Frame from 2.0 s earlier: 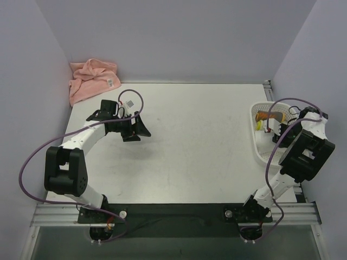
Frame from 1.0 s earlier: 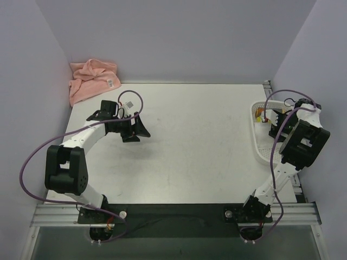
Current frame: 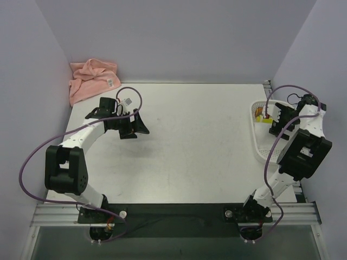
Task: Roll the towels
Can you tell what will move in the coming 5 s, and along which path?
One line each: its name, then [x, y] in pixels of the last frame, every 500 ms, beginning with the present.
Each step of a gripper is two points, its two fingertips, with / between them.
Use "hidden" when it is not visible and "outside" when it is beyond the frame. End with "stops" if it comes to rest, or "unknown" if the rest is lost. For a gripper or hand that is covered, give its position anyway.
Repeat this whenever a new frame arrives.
pink towel: [93, 80] [93, 80] [93, 80] [97, 81] [102, 82] [107, 84] [163, 142] [151, 159] [143, 170] [143, 170] [136, 156]
robot's left gripper: [137, 137]/[149, 132] [116, 112]/[130, 109] [96, 84]/[110, 89] [94, 86]/[106, 94] [96, 84]/[101, 88] [116, 93]/[116, 94] [145, 149]/[147, 155] [117, 141]/[124, 146] [136, 124]/[144, 127] [145, 130]/[149, 132] [136, 119]/[136, 119]
robot's right gripper: [276, 137]/[280, 120] [264, 123]/[275, 105] [236, 128]/[250, 117] [234, 136]/[249, 127] [237, 135]/[251, 126] [240, 133]/[253, 125] [233, 141]/[244, 135] [203, 146]/[209, 143] [193, 148]/[198, 147] [192, 146]/[197, 145] [190, 143]/[196, 143]

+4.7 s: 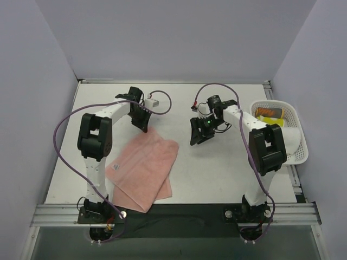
pink towel: [143, 170] [131, 144] [128, 148] [128, 148] [149, 147] [155, 157] [156, 160] [156, 160] [159, 162] [165, 164] [168, 165]
robot's left gripper: [146, 131]/[146, 131] [103, 101]/[103, 101] [92, 126]/[92, 126] [92, 126]/[92, 126] [91, 130]/[91, 130] [86, 128]/[86, 128] [91, 126]/[91, 126] [93, 124]/[93, 124] stops
robot's right gripper: [191, 145]/[197, 144] [187, 140]/[192, 139] [162, 138]/[169, 136] [158, 140]/[159, 140] [206, 143]/[206, 143] [213, 175]/[218, 170] [205, 147]/[210, 145] [193, 144]/[198, 142] [198, 148]/[198, 148] [225, 156]/[226, 156] [224, 150]/[228, 149]

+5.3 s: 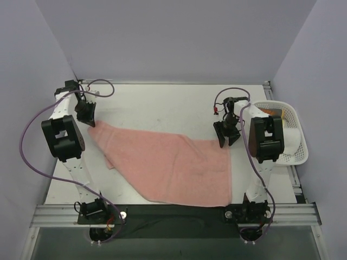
pink towel: [168, 164] [168, 164] [168, 164] [170, 160] [175, 139] [164, 127] [154, 142] [160, 151] [162, 140] [161, 136] [161, 136]
robot's left gripper: [94, 125]/[94, 125] [94, 124]/[98, 124] [97, 126]/[103, 126] [99, 126]/[99, 126] [97, 96]/[97, 96] [69, 90]/[69, 90] [53, 110]/[53, 110] [82, 116]/[82, 116] [94, 108]/[94, 108] [88, 107]/[97, 107] [92, 140]/[94, 141]
robot's right gripper: [222, 147]/[229, 145] [226, 145]/[226, 145] [226, 145]/[226, 145] [226, 143]/[226, 143] [233, 118]/[233, 118] [245, 114]/[245, 114] [253, 131]/[253, 131] [240, 122]/[240, 121] [230, 113]/[230, 112] [227, 115]/[237, 112] [231, 154]/[234, 153]

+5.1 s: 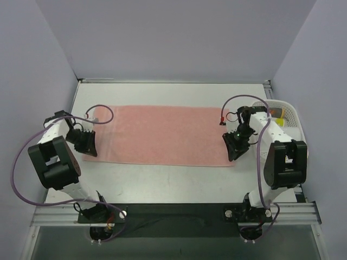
pink towel: [161, 136] [161, 136] [157, 138] [156, 143] [158, 143] stops
robot's left gripper: [95, 155]/[97, 155] [88, 156]/[90, 156] [81, 162]/[82, 162] [73, 150]/[82, 150] [85, 102]/[93, 103] [85, 104]/[94, 104] [86, 107]/[95, 107] [92, 110]/[98, 110] [92, 111]/[93, 111] [90, 112]/[97, 112] [94, 114]/[94, 114]
robot's right gripper: [231, 161]/[233, 160] [227, 163]/[229, 162] [231, 168]/[233, 167] [222, 153]/[229, 149] [231, 108]/[237, 106] [220, 116]/[225, 114] [222, 116]/[224, 115] stops

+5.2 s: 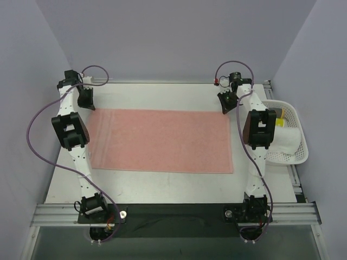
pink towel: [159, 141] [158, 136] [160, 143] [160, 145] [160, 147] [160, 149] [160, 151] [160, 151] [157, 151] stops
robot's left gripper: [94, 109]/[94, 109] [90, 102]/[90, 102] [87, 132]/[87, 132] [87, 146]/[87, 146] [83, 139]/[83, 139] [88, 157]/[88, 157] [75, 147]/[82, 148] [92, 160]/[95, 160] [88, 150]/[93, 151] [95, 154]/[101, 153] [95, 154]/[102, 153]
robot's right gripper: [225, 113]/[225, 113] [232, 102]/[233, 102] [234, 133]/[235, 133] [234, 142]/[234, 142] [236, 141]/[236, 141] [235, 153]/[235, 153] [237, 154]/[240, 151] [229, 158]/[231, 157] [227, 154]/[230, 152] [205, 161]/[207, 157] [194, 164]/[196, 159]

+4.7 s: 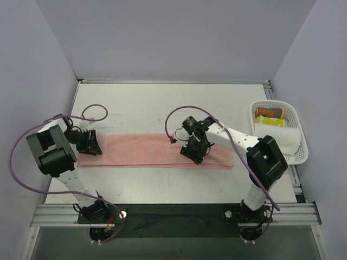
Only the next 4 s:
pink towel: [156, 151] [156, 151] [156, 151] [156, 151] [156, 152] [156, 153] [156, 146] [155, 144] [155, 143]
robot's right gripper: [198, 162]/[200, 157] [194, 163]/[196, 159] [196, 160]/[196, 160] [196, 162]/[196, 162] [197, 172]/[198, 168] [211, 159]/[213, 157] [212, 146]/[216, 145] [221, 135]/[230, 134] [222, 140]/[229, 140]

